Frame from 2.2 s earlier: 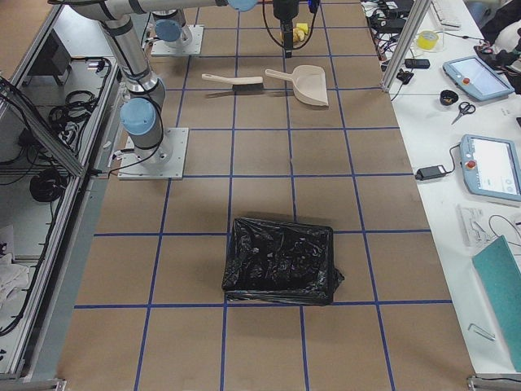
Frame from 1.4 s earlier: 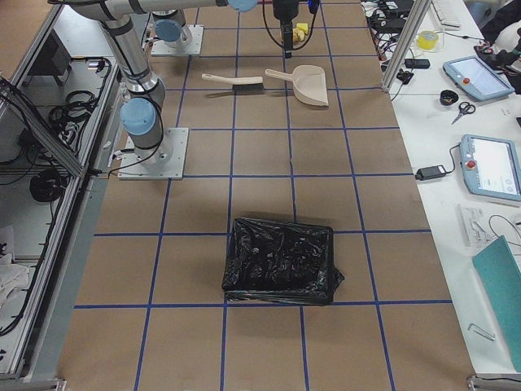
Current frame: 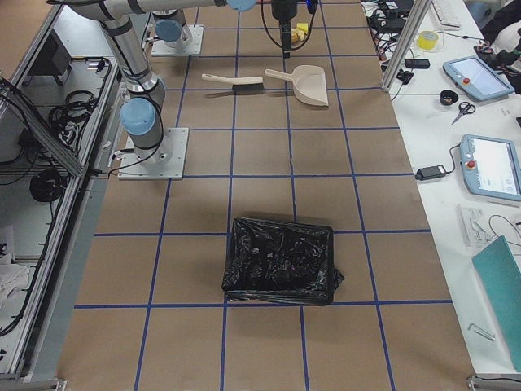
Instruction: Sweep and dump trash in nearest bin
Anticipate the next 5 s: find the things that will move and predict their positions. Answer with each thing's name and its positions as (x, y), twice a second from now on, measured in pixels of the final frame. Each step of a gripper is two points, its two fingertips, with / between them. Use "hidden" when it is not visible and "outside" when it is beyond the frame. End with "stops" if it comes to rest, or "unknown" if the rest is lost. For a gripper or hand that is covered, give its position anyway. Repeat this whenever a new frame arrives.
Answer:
robot's left gripper: outside outside outside (313, 8)/(313, 18) (312, 34)/(311, 45) (298, 60)/(295, 72) (288, 67)/(283, 79) (283, 70)/(278, 81) (279, 74)/(275, 83) (277, 76)/(274, 82) (280, 74)/(278, 78)
robot's right gripper: (285, 41)/(287, 57) (279, 46)/(281, 62) (265, 49)/(267, 64) (246, 53)/(247, 67) (231, 63)/(232, 75) (223, 66)/(225, 78) (225, 67)/(227, 79) (224, 75)/(226, 86) (223, 76)/(225, 87) (219, 77)/(221, 86) (219, 82)/(219, 86)

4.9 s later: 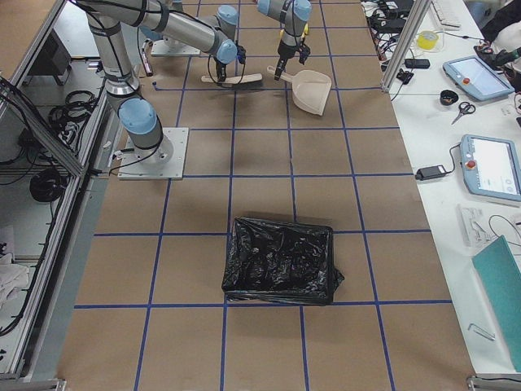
beige hand brush: (237, 81) (238, 81) (242, 77) (251, 71) (268, 61) (274, 53) (279, 45) (284, 38) stops
beige dustpan: (307, 89) (325, 70) (334, 36) (335, 7) (314, 1) (307, 2) (302, 5) (298, 8) (299, 11) stops
robot's left gripper: (278, 76)/(276, 80) (294, 62)/(292, 65) (312, 24)/(310, 27) outside outside outside outside outside outside outside outside
robot's right gripper: (219, 82)/(219, 86) (219, 82)/(220, 86) (222, 80)/(223, 83) (232, 71)/(233, 75) (248, 61)/(249, 65) (262, 54)/(262, 57) (266, 45)/(265, 48) (266, 35)/(265, 39) stops

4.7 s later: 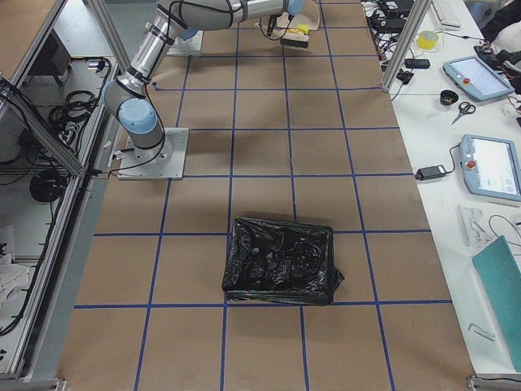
beige hand brush: (287, 37) (287, 35) (288, 32) (288, 27) (288, 24) (287, 21) (291, 17) (296, 11) (297, 12) (288, 33) (279, 54)
yellow sponge: (302, 29) (304, 28) (307, 26) (310, 24) (312, 22) (312, 21) (313, 21) (313, 21) (313, 21) (316, 19) (319, 18)
orange-yellow lump: (288, 32) hidden hidden hidden hidden hidden hidden hidden (294, 17) stops
small bread piece: (298, 32) (297, 29) (297, 26) (300, 22) (301, 21) (302, 20) (302, 21) (303, 22) (303, 22) (306, 20) (308, 19)
robot's right gripper: (270, 33)/(269, 36) (269, 32)/(268, 35) (271, 30)/(270, 34) (271, 22)/(270, 26) (271, 19)/(270, 23) (271, 11)/(270, 15) (270, 6)/(269, 11) outside/(271, 4) (280, 6)/(279, 10) (275, 36)/(274, 40) (262, 59)/(262, 63)

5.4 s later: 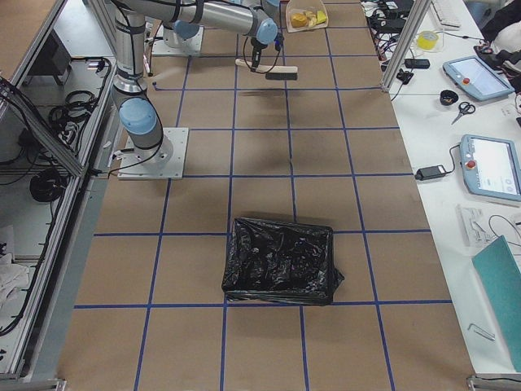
beige hand brush: (272, 71) (262, 76) (257, 79) (252, 81) stops
robot's left gripper: (299, 0)/(298, 1) outside outside outside outside outside outside outside outside outside outside
robot's right gripper: (253, 68)/(252, 72) (242, 74)/(242, 78) (235, 77)/(235, 81) (232, 82)/(232, 85) (233, 83)/(233, 86) (234, 79)/(234, 88) (236, 74)/(237, 86) (247, 63)/(248, 75) (278, 47)/(280, 61) (298, 50)/(299, 65) (299, 40)/(299, 56)

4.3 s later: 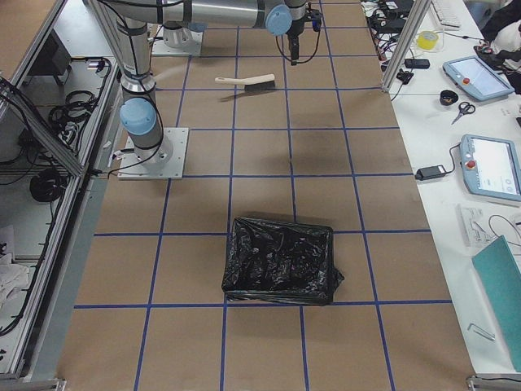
beige dustpan: hidden hidden hidden hidden (331, 20) (327, 38) (323, 56) (319, 70) (315, 78) (312, 81) (309, 84)
robot's left gripper: outside outside outside outside (310, 13)/(309, 14) (308, 37)/(308, 38) (304, 56)/(304, 57) (301, 65)/(301, 66) (298, 73)/(298, 74) (296, 76)/(295, 77) (292, 79)/(292, 81)
robot's right gripper: (292, 50)/(294, 64) (300, 44)/(299, 60) (296, 35)/(295, 52) (293, 38)/(293, 54) (293, 46)/(293, 59) (292, 40)/(291, 56) stops

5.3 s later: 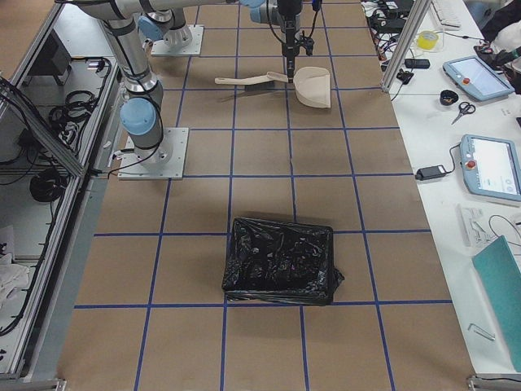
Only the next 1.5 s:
robot's left gripper: (291, 78)/(291, 82) (292, 66)/(292, 77) (304, 38)/(304, 49) (305, 0)/(306, 10)

